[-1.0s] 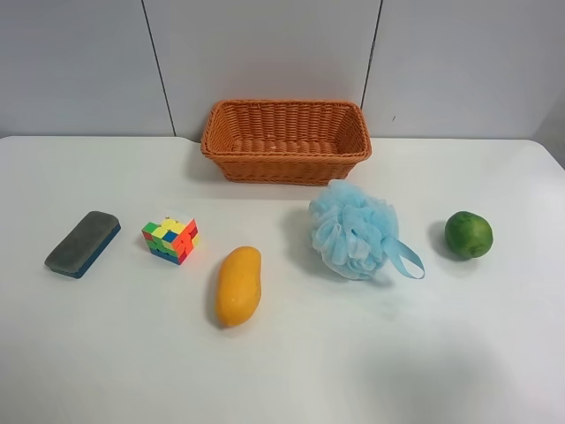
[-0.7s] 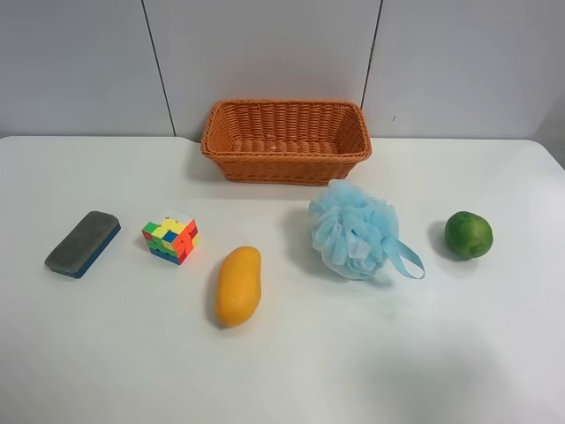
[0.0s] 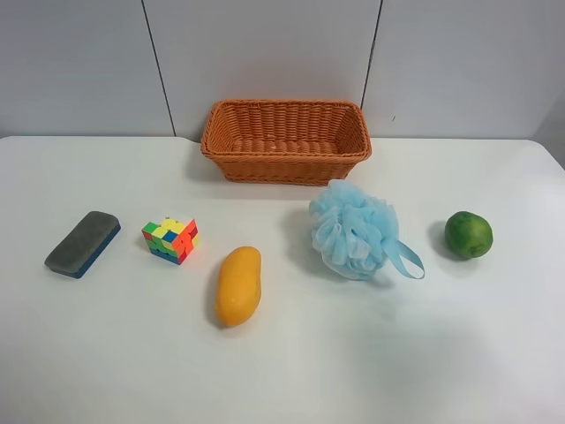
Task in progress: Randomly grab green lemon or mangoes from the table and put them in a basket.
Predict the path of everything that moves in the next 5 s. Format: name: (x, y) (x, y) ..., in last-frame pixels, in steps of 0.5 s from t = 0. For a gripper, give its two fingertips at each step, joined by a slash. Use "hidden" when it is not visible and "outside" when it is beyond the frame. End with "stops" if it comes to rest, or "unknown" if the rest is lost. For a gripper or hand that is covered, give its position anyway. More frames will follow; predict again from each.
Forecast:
green lemon: (468, 235) (468, 235) (468, 235) (468, 235) (468, 235) (465, 235) (476, 208) (450, 134) (411, 72) (346, 94) (316, 124)
black robot gripper: outside (553, 173)/(563, 168) (473, 197)/(554, 190) (450, 226)/(517, 218) (431, 250)/(490, 240) (440, 251)/(484, 240) (448, 224)/(495, 213) (419, 150)/(470, 137) (380, 88)/(432, 72) (322, 106)/(363, 93) (297, 134)/(334, 123)

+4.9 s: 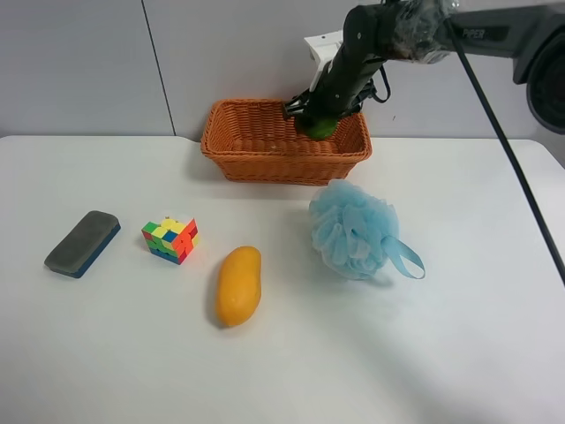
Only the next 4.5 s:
green lemon: (317, 121) (315, 132) (318, 139) (324, 141) stops

